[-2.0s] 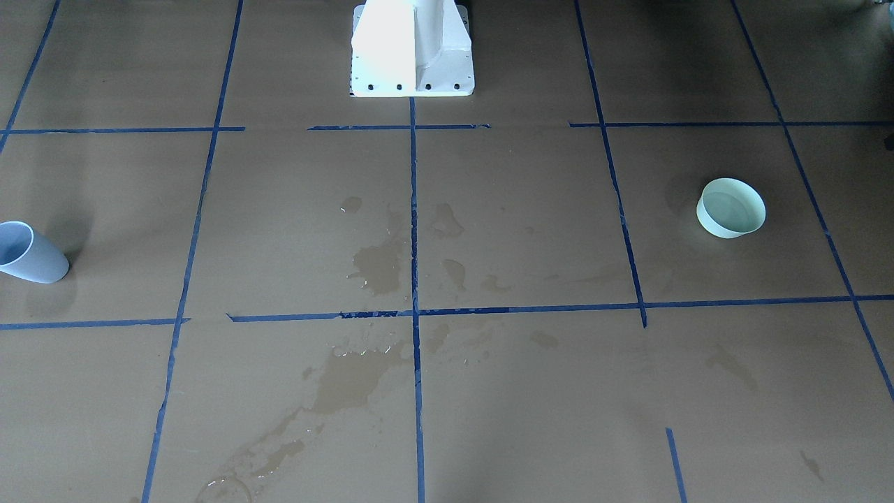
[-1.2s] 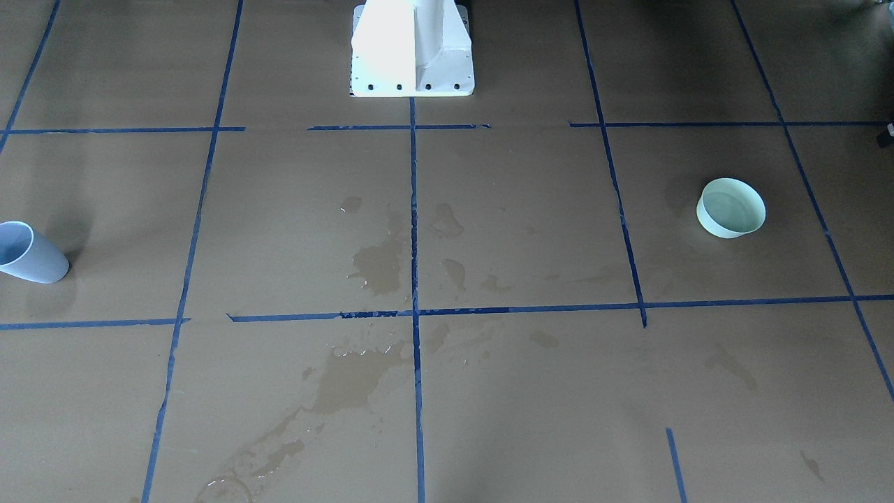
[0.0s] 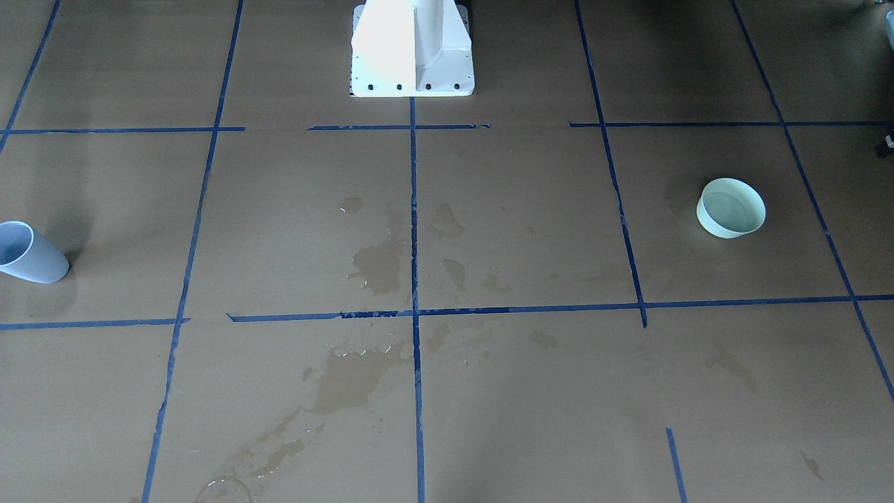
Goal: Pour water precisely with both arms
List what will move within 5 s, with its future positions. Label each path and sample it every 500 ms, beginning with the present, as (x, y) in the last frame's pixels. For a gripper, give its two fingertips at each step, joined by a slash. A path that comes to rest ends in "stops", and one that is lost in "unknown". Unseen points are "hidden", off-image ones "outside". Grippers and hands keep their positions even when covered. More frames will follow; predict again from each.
pale green bowl: (731, 208) (731, 208) (731, 208) (731, 208) (731, 208) (731, 213) (703, 215) (600, 207) (495, 203) (444, 205) (429, 211)
robot's left gripper: outside/(884, 153) (869, 176)/(823, 174) (818, 194)/(773, 195) (795, 205)/(750, 206) (780, 215)/(745, 216) (764, 217)/(754, 218) (744, 216)/(743, 216) (659, 212)/(657, 212) (533, 198)/(532, 198) (465, 203)/(464, 203) (444, 209)/(443, 209)

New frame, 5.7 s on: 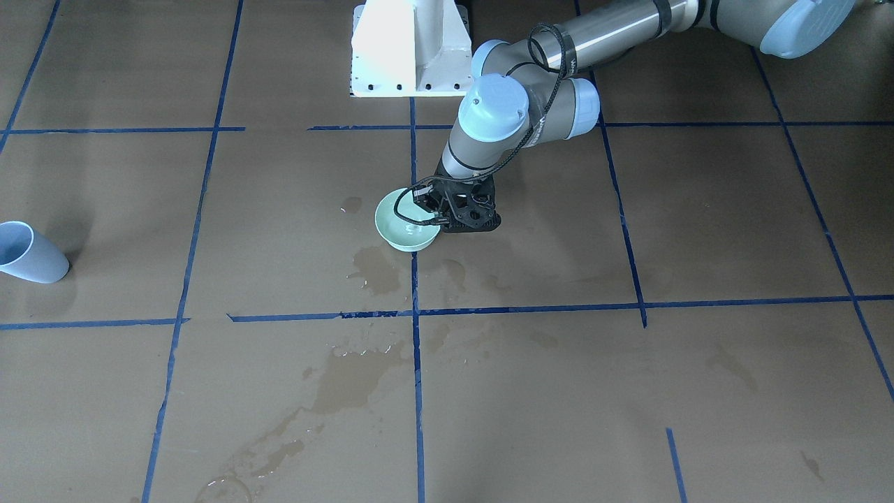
robot's left gripper: (438, 218)/(437, 218) (443, 220)/(430, 220) (454, 216)/(412, 215) (462, 207)/(415, 206) (480, 207)/(433, 206) (492, 206)/(446, 206) stops
robot's right gripper: outside outside outside (22, 152)/outside (62, 161)/(10, 175) (52, 180)/(5, 192) (28, 195)/outside (41, 203)/outside (53, 206)/outside (67, 210)/(9, 215) (71, 216)/(15, 223)

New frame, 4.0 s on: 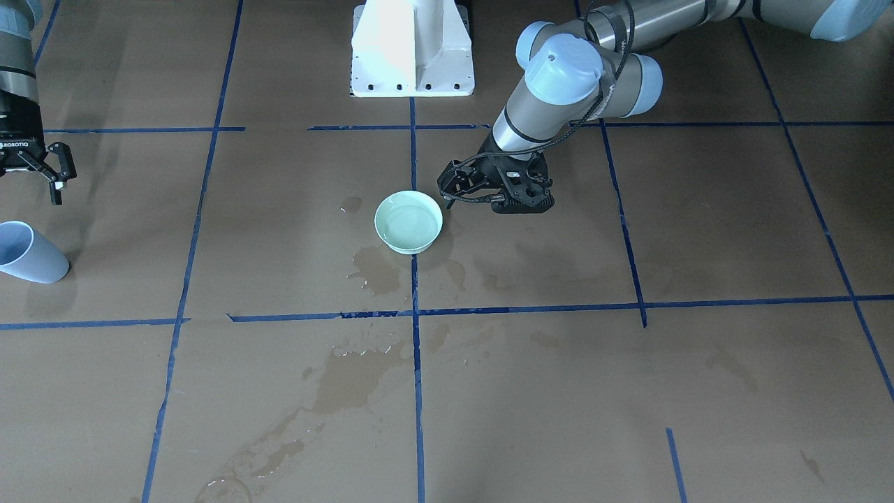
light blue cup: (29, 253) (29, 253) (29, 253) (29, 253) (29, 253) (29, 253) (30, 253) (33, 255) (34, 259) (36, 264) (38, 269)
robot's right gripper: (54, 206)/outside (66, 211)/(9, 216) (71, 217)/(16, 224) (59, 224)/(3, 229) (53, 236)/outside (53, 243)/outside (56, 245)/outside (72, 256)/(15, 260) (60, 263)/(2, 268) (57, 269)/(0, 274) (67, 281)/(15, 286)

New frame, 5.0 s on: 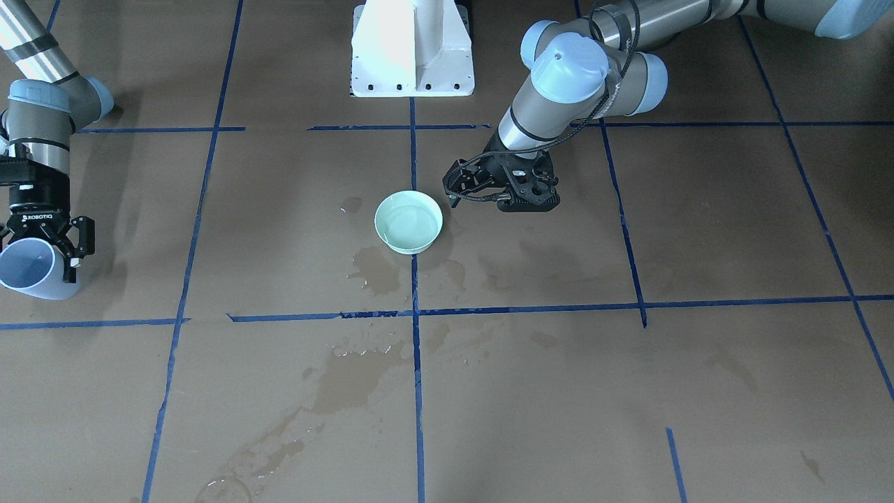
light blue cup: (38, 270) (98, 261) (168, 248) (244, 233) (320, 218) (348, 207) (348, 200) (349, 193) stops
robot's left gripper: (498, 205)/(452, 205) (499, 205)/(452, 205) (502, 207)/(456, 207) (514, 210)/(468, 211) (518, 212)/(472, 213) stops
robot's right gripper: (68, 282)/(16, 287) (123, 276)/(69, 285) (221, 256)/(169, 268) (332, 238)/(284, 246) (366, 221)/(322, 227) (369, 219)/(330, 218) (367, 210)/(336, 204) (366, 206)/(343, 196) stops

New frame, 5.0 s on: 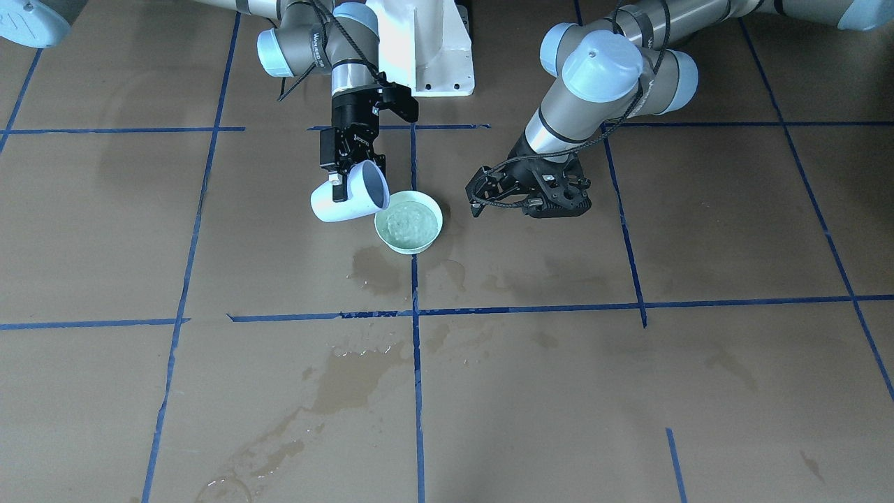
light blue cup: (351, 193) (333, 191) (302, 192) (223, 201) (101, 216) (52, 223) (49, 226) (54, 230) (59, 234) stops
robot's left gripper: (520, 213)/(474, 214) (521, 213)/(475, 215) (522, 213)/(476, 214) (535, 207)/(489, 208) stops
robot's right gripper: (369, 206)/(342, 197) (371, 202)/(329, 198) (317, 203)/(270, 208) (197, 216)/(149, 220) (106, 229)/(59, 230) (71, 238)/(25, 238) (76, 245)/(31, 244) (87, 252)/(43, 252) (87, 248)/(36, 248) (84, 245)/(29, 244) (74, 234)/(17, 233)

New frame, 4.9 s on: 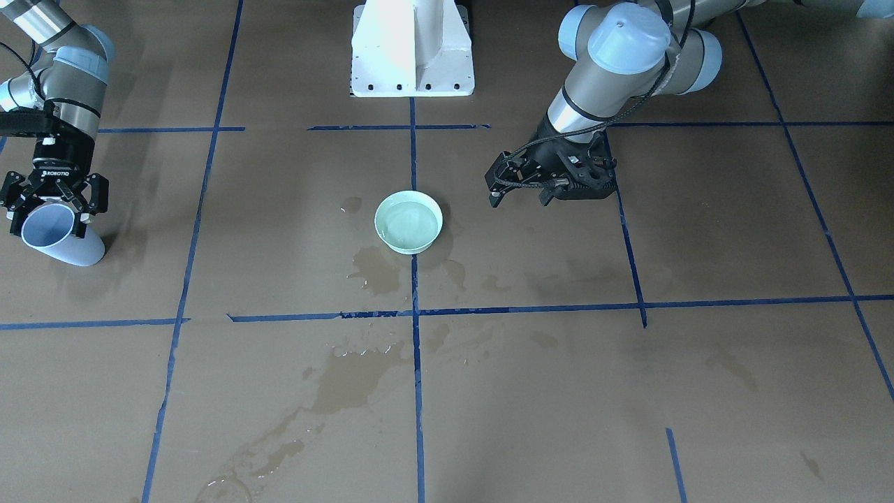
robot's left gripper: (539, 204)/(492, 205) (539, 204)/(493, 205) (539, 205)/(493, 206) (541, 207)/(495, 209) (536, 205)/(490, 207) (515, 192)/(470, 194) (497, 189)/(452, 191) (491, 190)/(446, 192) (475, 190)/(431, 191) (470, 195)/(426, 196) (456, 207)/(417, 210)
robot's right gripper: (77, 237)/(20, 236) (66, 224)/(7, 224) (57, 221)/outside (44, 231)/outside outside outside outside outside outside outside outside

